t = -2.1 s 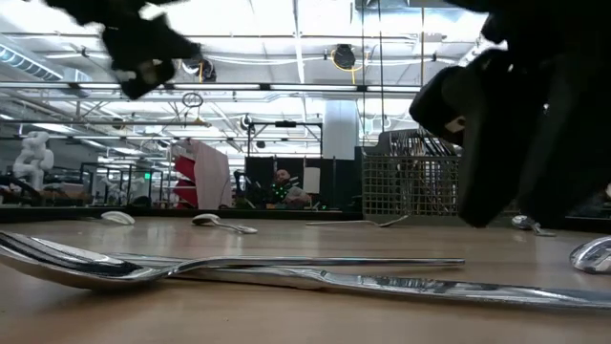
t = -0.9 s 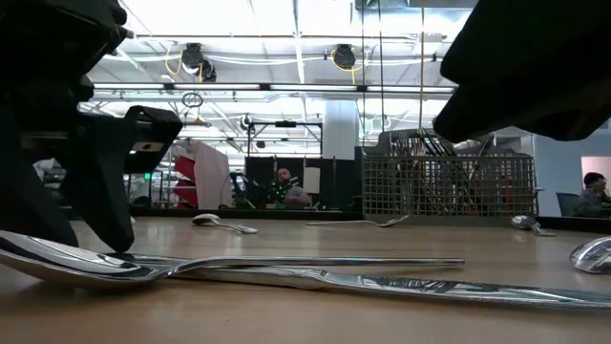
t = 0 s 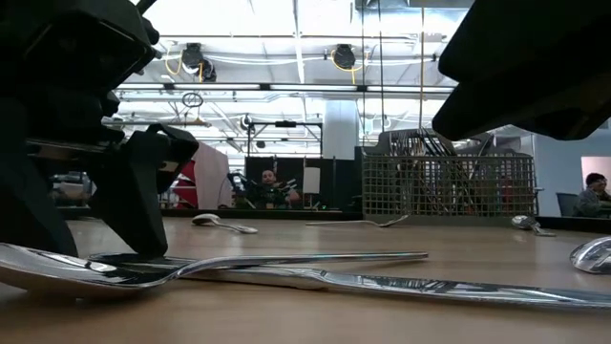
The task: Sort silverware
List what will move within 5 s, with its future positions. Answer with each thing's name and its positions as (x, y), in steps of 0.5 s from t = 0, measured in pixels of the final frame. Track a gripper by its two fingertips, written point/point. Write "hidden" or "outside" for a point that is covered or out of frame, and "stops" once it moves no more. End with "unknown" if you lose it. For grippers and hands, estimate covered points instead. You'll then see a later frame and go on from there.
robot's left gripper: (156, 256)/(66, 272) (155, 259)/(80, 271) (127, 274)/(66, 279) (121, 281)/(62, 283) (111, 290)/(73, 292) (115, 294)/(87, 287) (132, 288)/(100, 287) (144, 282)/(115, 283) (145, 281)/(117, 282) (150, 276)/(123, 275) (150, 276)/(123, 275)
robot's right gripper: (441, 81)/(437, 131) (444, 81)/(438, 130) (447, 83)/(437, 130) (447, 77)/(439, 127) (489, 100)/(468, 146) (463, 124)/(445, 153) (464, 126)/(446, 154) (508, 167)/(480, 182) (583, 199)/(546, 212) (582, 178)/(547, 201) (587, 171)/(549, 196)

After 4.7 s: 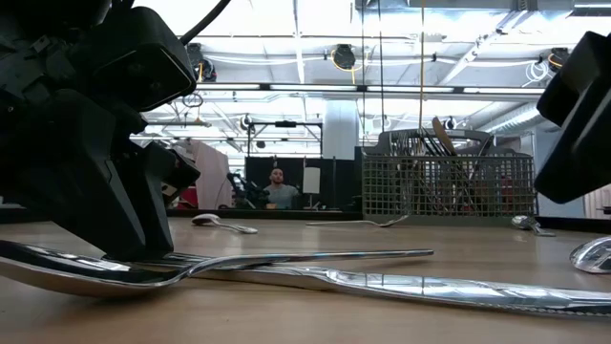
large silver spoon: (175, 269) (175, 269) (175, 269) (177, 269) (181, 268) (187, 266) (193, 264) stops
robot's left gripper: (150, 276)/(123, 275) (150, 275)/(123, 275) (149, 276)/(122, 275) (149, 276)/(122, 275) (155, 262)/(131, 258) (163, 185)/(127, 177) (194, 195)/(112, 204) (175, 178)/(75, 222) (183, 160)/(115, 226) (176, 165)/(106, 238) (167, 165)/(75, 253)
robot's right gripper: (588, 171)/(550, 196) (582, 175)/(552, 193) (592, 190)/(592, 191) outside outside outside outside outside stops

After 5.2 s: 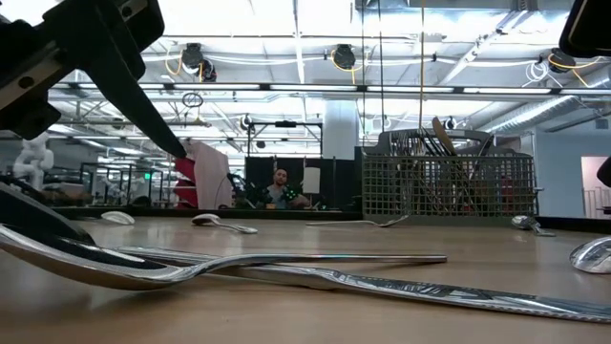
silver table knife: (359, 283) (359, 283) (364, 282) (367, 281) (369, 281) (372, 281) (375, 281) (381, 281) (388, 282) stops
large silver spoon: (195, 264) (195, 264) (202, 261) (209, 259) (214, 259) (221, 258) (226, 258) (235, 261) (244, 264) (248, 261) (257, 259)
robot's left gripper: (172, 171)/(76, 266) (167, 195)/(65, 290) (194, 226)/(107, 305) (194, 240)/(111, 313) (192, 245)/(112, 314) (202, 249)/(128, 311) (196, 252)/(120, 314) (185, 254)/(103, 320) (192, 256)/(117, 317) (223, 231)/(153, 297) (250, 236)/(181, 302)

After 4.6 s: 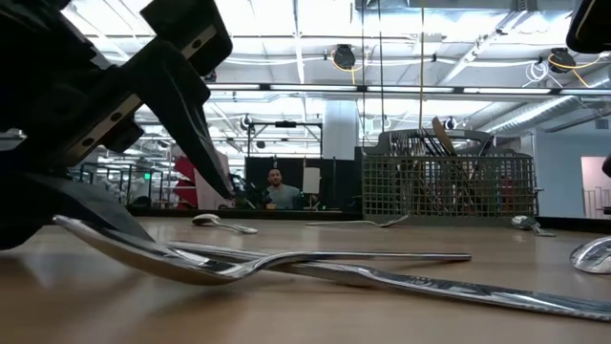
silver table knife: (388, 280) (390, 279) (396, 279) (409, 281) (412, 279) (414, 278) (419, 274) stops
large silver spoon: (248, 260) (259, 259) (274, 259) (296, 264) (301, 263) (305, 262) (316, 258) (319, 259) (319, 260) (321, 261) (325, 263)
robot's left gripper: (233, 224)/(163, 291) (242, 246)/(171, 309) (226, 238)/(164, 293) (228, 240)/(166, 296) (250, 227)/(190, 286) (266, 213)/(208, 276) (276, 198)/(217, 267) (264, 214)/(203, 280) (268, 220)/(203, 284) (263, 256)/(191, 316) (267, 272)/(193, 328)

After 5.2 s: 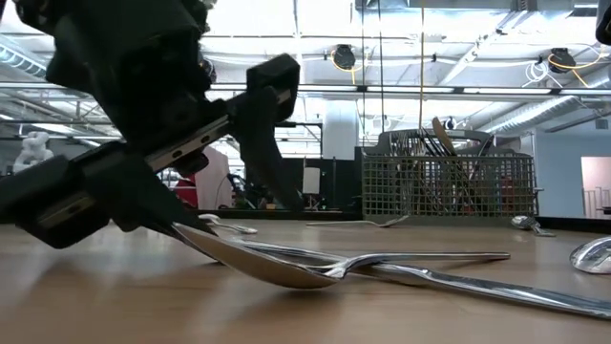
silver table knife: (422, 277) (421, 277) (419, 278) (417, 279) (413, 272) (390, 236) (318, 185) (286, 86) hidden hidden hidden
large silver spoon: (327, 264) (325, 265) (319, 264) (313, 264) (321, 256) (364, 232) (435, 251) (439, 254) stops
robot's left gripper: (270, 276)/(195, 328) (249, 297)/(192, 325) (235, 307)/(180, 322) (218, 313)/(190, 320) (246, 278)/(223, 283) (259, 213)/(244, 215) (236, 149)/(222, 151) (240, 60)/(235, 57) (217, 7)/outside outside outside
robot's right gripper: outside outside outside outside outside (518, 58)/(501, 97) (446, 69)/(442, 99) outside outside outside outside

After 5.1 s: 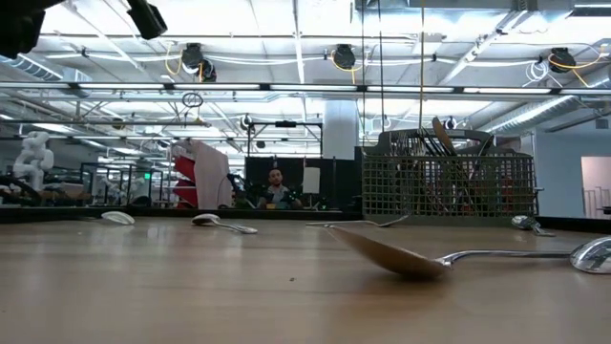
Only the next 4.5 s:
silver table knife: hidden hidden hidden hidden hidden hidden hidden hidden (394, 10) (431, 59)
robot's left gripper: outside outside outside outside outside outside outside outside (300, 19)/outside (273, 58)/(278, 31)
robot's right gripper: outside outside outside outside outside outside outside outside outside (421, 70)/(421, 70)

